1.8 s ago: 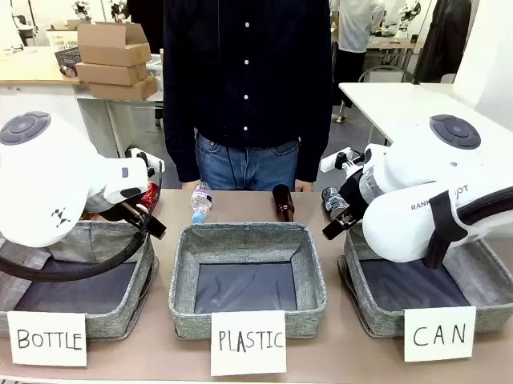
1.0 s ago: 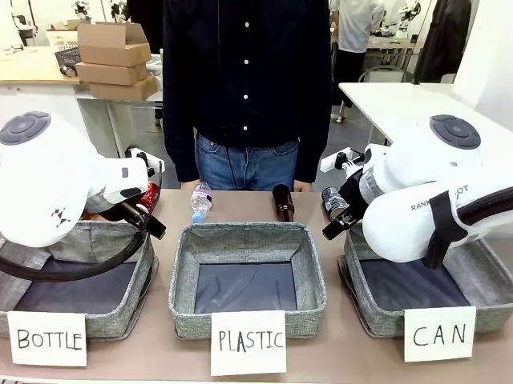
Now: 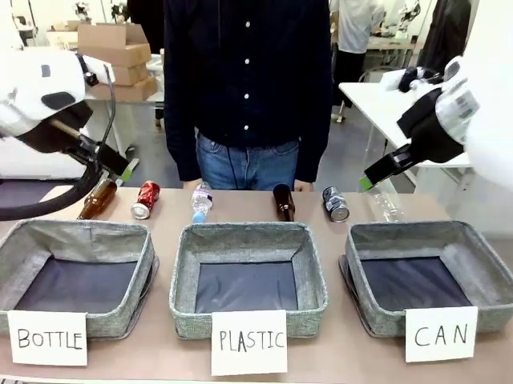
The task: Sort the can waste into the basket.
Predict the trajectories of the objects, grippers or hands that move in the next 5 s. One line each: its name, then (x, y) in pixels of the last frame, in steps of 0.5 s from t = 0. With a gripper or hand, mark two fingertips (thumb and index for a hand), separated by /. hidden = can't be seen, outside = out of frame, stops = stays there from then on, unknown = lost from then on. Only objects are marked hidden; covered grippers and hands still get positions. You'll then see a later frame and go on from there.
large clear plastic bottle: (386, 202) (386, 202) (386, 202) (388, 201) (366, 157) (286, 52) (243, 2) (231, 251) (244, 283) stops
hand on the left: (200, 194)/(193, 203) (200, 194)/(193, 203) (198, 194)/(192, 203) (198, 194)/(192, 203) (198, 194)/(191, 203) (197, 194)/(191, 203) (196, 194)/(190, 202) (191, 191)/(184, 201) (188, 191)/(181, 201) (185, 193)/(178, 203) (182, 194)/(176, 204)
hand on the right: (296, 193)/(302, 202) (295, 193)/(301, 202) (305, 169)/(310, 175) (348, 186)/(366, 187) (345, 156)/(368, 155) (282, 56)/(293, 52) (252, 7)/(249, 1) (242, 241)/(265, 263) (246, 226)/(256, 245) (275, 199)/(282, 208) (284, 188)/(290, 194)
robot's left gripper: (123, 174)/(85, 157) (102, 147)/(91, 152) (70, 120)/(87, 155) (68, 122)/(86, 157) (68, 123)/(84, 157) (152, 131)/(128, 148) (157, 185)/(125, 189) (170, 189)/(140, 193) (167, 192)/(139, 196) (164, 199)/(138, 202) (157, 205)/(144, 206)
robot's right gripper: (398, 167)/(365, 180) (414, 163)/(402, 147) (442, 158)/(456, 109) stops

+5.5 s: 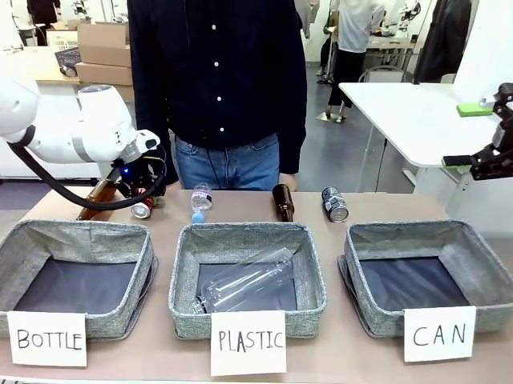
red soda can: (146, 199) (146, 197) (148, 173) (109, 188) (105, 199) (207, 219) (333, 243) (415, 252) (422, 260) (416, 278) (414, 270)
small water bottle with blue cap: (201, 202) (201, 202) (201, 202) (201, 202) (222, 72) hidden hidden hidden hidden hidden hidden
hand on the left: (180, 195)/(174, 204) (192, 194)/(186, 202) (206, 181)/(187, 190) (213, 195)/(189, 202) (235, 82)/(210, 62) outside outside outside outside outside outside
hand on the right: (281, 189)/(286, 196) (283, 190)/(289, 198) (288, 192)/(295, 200) (291, 192)/(297, 201) (290, 193)/(297, 201) outside outside outside (290, 193)/(297, 201) stops
robot's left gripper: (156, 206)/(145, 206) (155, 204)/(145, 205) (164, 184)/(153, 186) (134, 182)/(133, 185) (117, 211)/(120, 211) (306, 189)/(304, 180) (428, 240)/(425, 223) (442, 262)/(437, 246) (449, 262)/(440, 232) (439, 264)/(425, 226) (338, 220)/(315, 203)
robot's right gripper: (444, 161)/(457, 112) (444, 161)/(457, 112) (444, 161)/(457, 112) (444, 160)/(457, 112) (445, 160)/(458, 111) outside outside outside outside outside outside

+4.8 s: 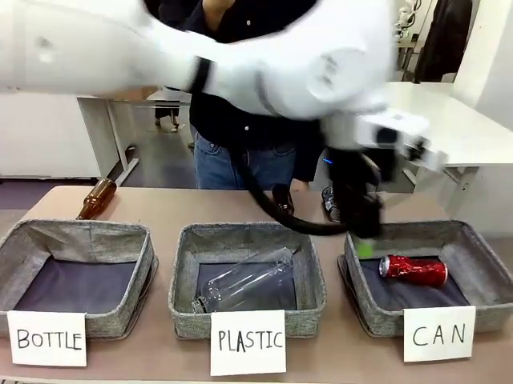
small water bottle with blue cap: hidden hidden hidden (203, 246) (207, 266) (209, 278) stops
dark brown glass bottle: (283, 204) (283, 204) (283, 204) (283, 204) (283, 204) (283, 204) (283, 204) (283, 204) (283, 204) (279, 204) (241, 86)
hand on the left: outside outside outside (220, 227)/(186, 241) (213, 192)/(196, 201) (201, 179)/(194, 187) (186, 196)/(180, 205) (192, 195)/(186, 203) (201, 194)/(195, 202) stops
hand on the right: (291, 192)/(297, 201) (290, 192)/(297, 200) (292, 191)/(299, 199) (293, 190)/(299, 198) (288, 190)/(294, 198) (283, 190)/(289, 198) (279, 189)/(286, 197) (274, 180)/(281, 187) (267, 166)/(274, 174) (266, 204)/(281, 210) (232, 102)/(246, 90)
robot's left gripper: (388, 257)/(368, 228) (254, 173)/(233, 173) (116, 111)/(113, 144) (64, 82)/(76, 128) (72, 81)/(82, 126) stops
robot's right gripper: outside (464, 181)/(469, 144) (385, 162)/(382, 120) (378, 160)/(374, 117) (378, 159)/(374, 117) (378, 159)/(374, 117) (372, 161)/(345, 144) (369, 163)/(335, 164) (367, 166)/(333, 166) (349, 189)/(320, 188) (344, 204)/(316, 203)

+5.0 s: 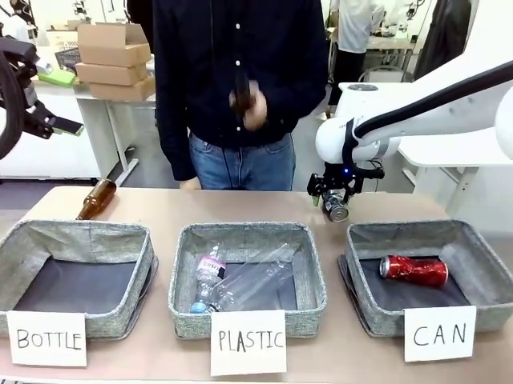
black Pepsi can: (335, 204) (335, 204) (334, 204) (337, 202) (390, 195) (459, 235) (445, 238) (424, 263) (406, 288) stops
dark brown glass bottle: (241, 86) hidden hidden hidden hidden (147, 168) (83, 266) (73, 286) (76, 286) (80, 289) (80, 289)
hand on the left: (200, 193)/(193, 202) (203, 193)/(196, 202) (216, 181)/(211, 190) outside outside (155, 160)/(125, 166) (89, 271)/(53, 270) (133, 242)/(111, 246) (189, 193)/(182, 202) (184, 193)/(177, 200) (188, 189)/(178, 190)
hand on the right: (232, 102)/(246, 90) outside outside outside (235, 111)/(232, 128) (293, 189)/(297, 192) (289, 187)/(293, 189) (283, 188)/(289, 192) (277, 191)/(284, 195) stops
robot's right gripper: (344, 204)/(316, 203) (340, 210)/(317, 210) (335, 209)/(325, 209) (336, 208)/(323, 208) (380, 193)/(366, 193) (451, 242)/(438, 240) (451, 239)/(424, 234) (449, 236)/(421, 231) (446, 235)/(418, 227) (401, 202)/(383, 174) (418, 165)/(421, 117)

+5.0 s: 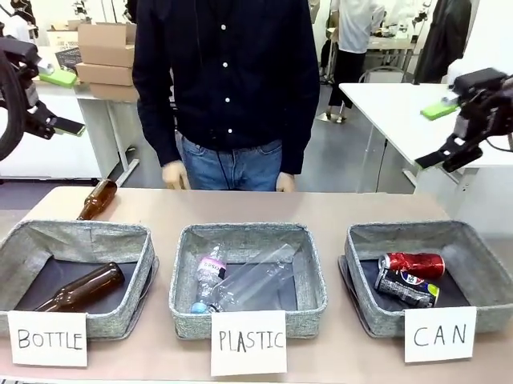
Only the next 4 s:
amber glass bottle: (96, 201) hidden hidden hidden hidden hidden (51, 283) stops
hand on the left: (188, 189)/(178, 190) outside outside outside outside outside (83, 247)/(48, 258) (193, 191)/(186, 199) (186, 195)/(180, 204)
hand on the right: (278, 191)/(285, 196) (282, 191)/(289, 196) (286, 191)/(293, 196) (289, 191)/(296, 196) (290, 191)/(296, 194) (290, 190)/(296, 193) (288, 190)/(295, 192) (279, 190)/(285, 194) (280, 190)/(286, 193)
robot's right gripper: (418, 165)/(421, 117) (403, 173)/(399, 131) stops

